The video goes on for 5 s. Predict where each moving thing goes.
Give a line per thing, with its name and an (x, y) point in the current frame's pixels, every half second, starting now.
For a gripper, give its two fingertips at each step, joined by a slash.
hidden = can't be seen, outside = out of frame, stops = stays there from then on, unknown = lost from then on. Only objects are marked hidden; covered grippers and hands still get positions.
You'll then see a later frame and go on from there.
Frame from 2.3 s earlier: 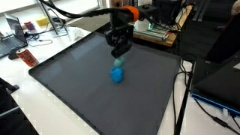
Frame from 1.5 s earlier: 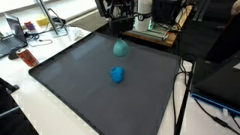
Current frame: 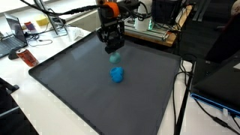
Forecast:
teal scoop with black block handle: (115, 51) (115, 53) (113, 54) (111, 56) (110, 57) (110, 57) (110, 57) (110, 57) (109, 58) (110, 58) (111, 57)
gripper: (118, 44)/(109, 48) (120, 48)/(111, 51) (117, 48)/(109, 52) (115, 50)/(107, 53) (114, 51)/(107, 55) (115, 52)/(108, 56) (115, 53)/(109, 56) (115, 54)/(109, 57) (115, 54)/(109, 58) (115, 55)/(109, 59) (118, 55)/(112, 59)

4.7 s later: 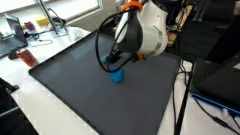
teal scoop with black block handle: (110, 58) (112, 57) (113, 56) (114, 56) (115, 55) (116, 55) (117, 55) (117, 56) (116, 57) (116, 58) (111, 57)
gripper: (116, 55)/(110, 59) (119, 55)/(112, 58) (120, 53)/(113, 56) (120, 49)/(112, 52) (119, 47)/(110, 50) (121, 50)/(113, 53) (123, 51)/(115, 55) (122, 52)/(114, 56) (122, 52)/(115, 57) (120, 51)/(114, 55) (115, 48)/(109, 52)

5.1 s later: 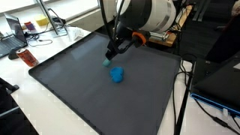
teal scoop with black block handle: (110, 57) (109, 57) (106, 57) (105, 58) (106, 58) (107, 58) (109, 58) (116, 58) (122, 64) stops
gripper: (115, 48)/(109, 52) (112, 49)/(107, 53) (109, 49)/(104, 53) (108, 50)/(104, 54) (110, 51)/(106, 54) (111, 51)/(108, 54) (111, 50)/(109, 53) (117, 44)/(115, 47) (119, 38)/(117, 40) (128, 37)/(124, 40) (137, 29)/(127, 32)

